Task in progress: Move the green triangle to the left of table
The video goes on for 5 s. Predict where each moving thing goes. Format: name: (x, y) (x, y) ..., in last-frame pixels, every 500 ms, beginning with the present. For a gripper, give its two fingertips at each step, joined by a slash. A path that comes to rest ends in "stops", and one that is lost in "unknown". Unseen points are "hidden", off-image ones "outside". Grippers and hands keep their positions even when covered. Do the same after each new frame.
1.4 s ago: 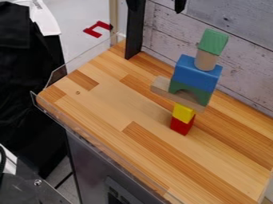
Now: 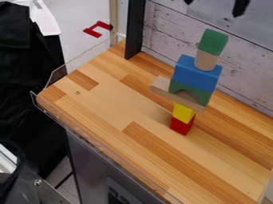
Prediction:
green triangle block: (213, 41) (213, 41) (213, 41) (213, 41) (212, 41) (207, 26) (200, 0) (146, 15) (111, 39) (109, 64) (108, 80)
black robot gripper: (188, 4)/(236, 16) (192, 17)/(239, 31) (196, 31)/(242, 46) (193, 37)/(238, 50) (194, 41)/(230, 50) (193, 26)/(221, 31) (187, 0)/(214, 2) (133, 16)/(158, 19) (99, 40)/(121, 43) (97, 65)/(118, 68) (96, 82)/(116, 85)

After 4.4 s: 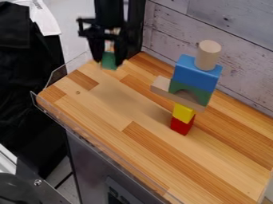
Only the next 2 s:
green triangle block: (110, 61) (108, 77) (107, 87) stops
black robot gripper: (98, 61)/(119, 65) (97, 78)/(116, 82) (94, 86)/(117, 89) (91, 69)/(121, 73) (95, 38)/(128, 43)

